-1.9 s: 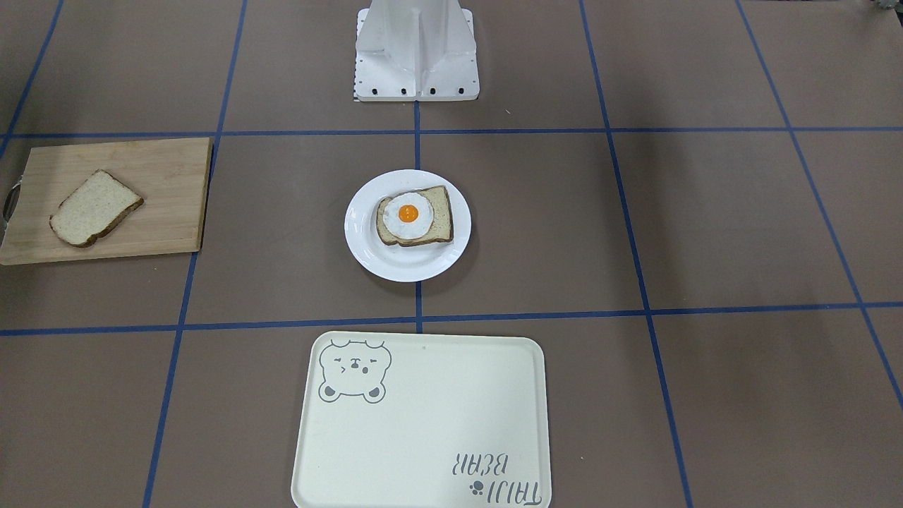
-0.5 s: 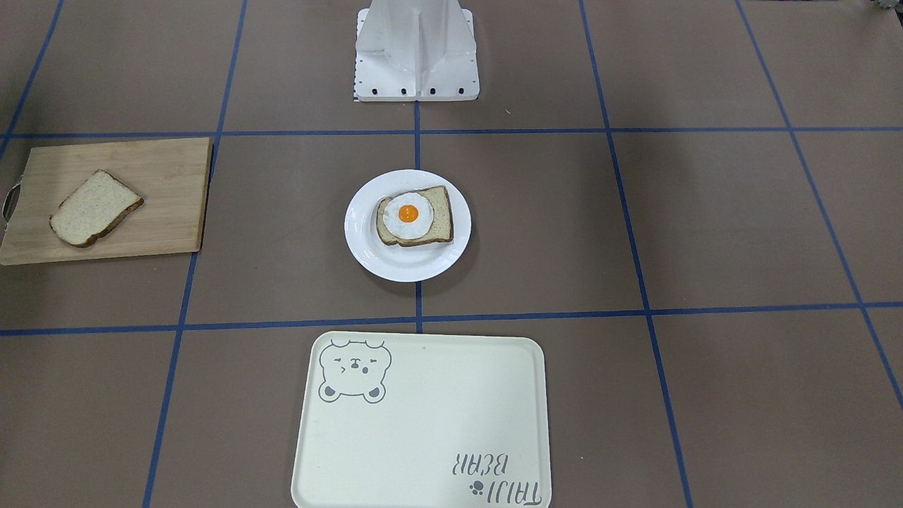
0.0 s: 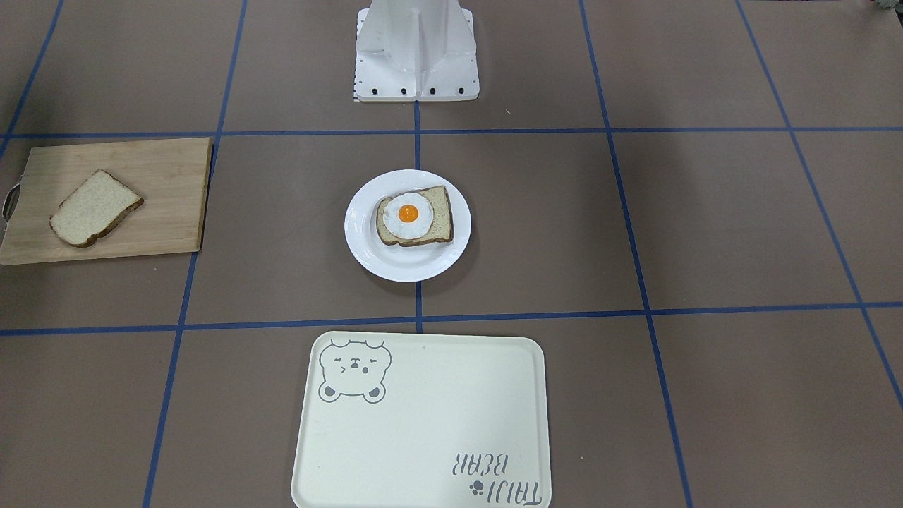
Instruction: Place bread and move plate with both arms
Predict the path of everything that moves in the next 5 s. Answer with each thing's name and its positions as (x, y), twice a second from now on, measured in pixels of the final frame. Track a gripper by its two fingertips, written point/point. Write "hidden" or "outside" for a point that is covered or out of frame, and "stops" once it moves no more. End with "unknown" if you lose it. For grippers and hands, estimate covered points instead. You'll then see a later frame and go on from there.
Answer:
plain bread slice: (96, 207) (96, 207) (96, 207) (96, 207) (96, 207) (96, 207) (96, 207) (100, 206) (109, 202) (115, 198) (131, 204)
robot's right gripper: outside outside outside (42, 198)/(6, 191) (73, 202)/(45, 196) (79, 205)/(55, 200) (82, 207)/(58, 202) (79, 206)/(70, 205) (82, 202)/(80, 202) stops

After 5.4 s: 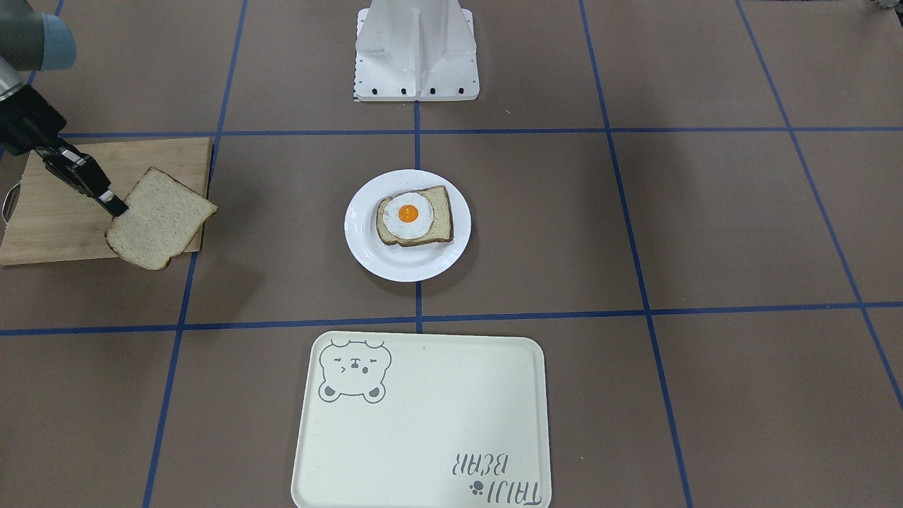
plain bread slice: (159, 219) (269, 231) (319, 225) (364, 218) (410, 210) (405, 215) stops
robot's left gripper: outside outside outside outside outside outside outside outside (835, 218)/(786, 194) (710, 215)/(670, 193) (585, 221)/(550, 202)
robot's right gripper: (120, 213)/(120, 213) (231, 221)/(230, 220) (339, 199)/(339, 198) (389, 182)/(388, 182) (397, 188)/(396, 187) (396, 188)/(384, 177) (388, 179)/(353, 157) (299, 225)/(247, 201) (122, 256)/(50, 247) outside outside

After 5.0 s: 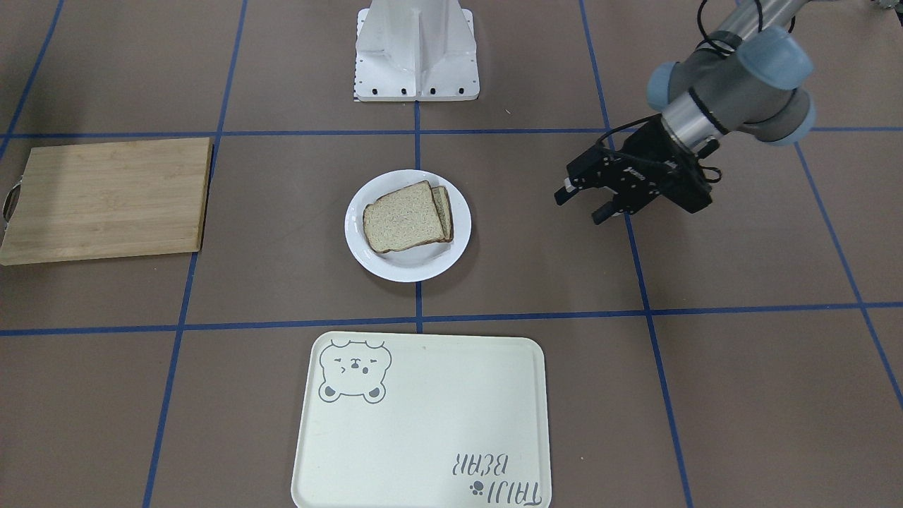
plain bread slice: (404, 217) (404, 217) (404, 217) (404, 217) (400, 216) (396, 214) (392, 214) (391, 239) (390, 263) (400, 343) (416, 400)
white round plate: (408, 226) (408, 226) (408, 226) (408, 226) (405, 225) (401, 223) (398, 224) (395, 246) (393, 268) (403, 345) (419, 400)
egg-topped bread slice: (415, 216) (415, 216) (415, 216) (415, 216) (412, 215) (407, 213) (403, 214) (403, 235) (402, 256) (410, 329) (424, 382)
robot's left gripper: (593, 220)/(558, 201) (517, 223)/(491, 209) (469, 207)/(451, 198) (462, 207)/(448, 201) (457, 209)/(451, 206) (451, 211)/(446, 209) (445, 205)/(443, 204) (436, 194)/(435, 193) (434, 214)/(433, 214) (442, 299)/(441, 299) (464, 368)/(462, 368)

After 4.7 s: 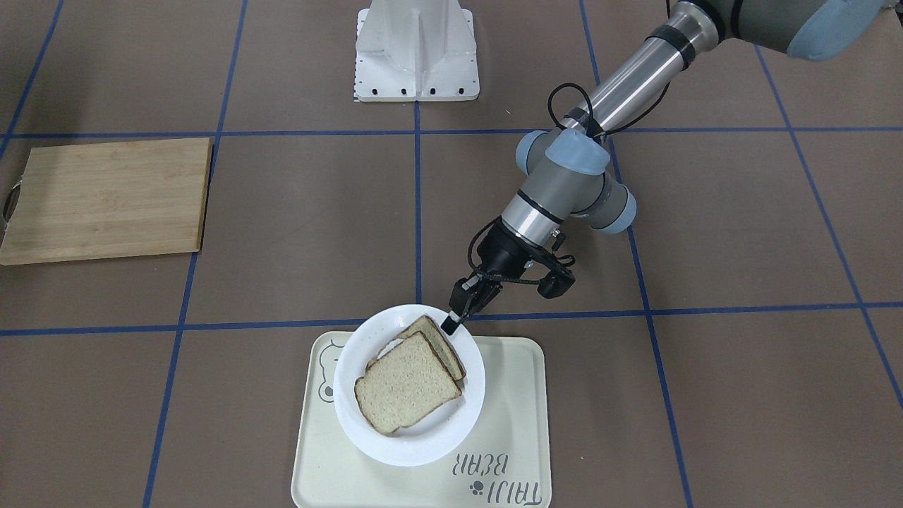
plain bread slice: (406, 384) (423, 410) (438, 433) stops
white round plate: (409, 385) (426, 409) (440, 430) stops
egg-topped bread slice: (415, 367) (430, 392) (443, 413) stops
robot's left gripper: (447, 332)/(446, 333) (470, 376)/(469, 377) (482, 365)/(468, 369) (507, 309)/(471, 311) (598, 283)/(551, 274) (785, 262)/(729, 248) outside/(877, 206) outside outside outside outside

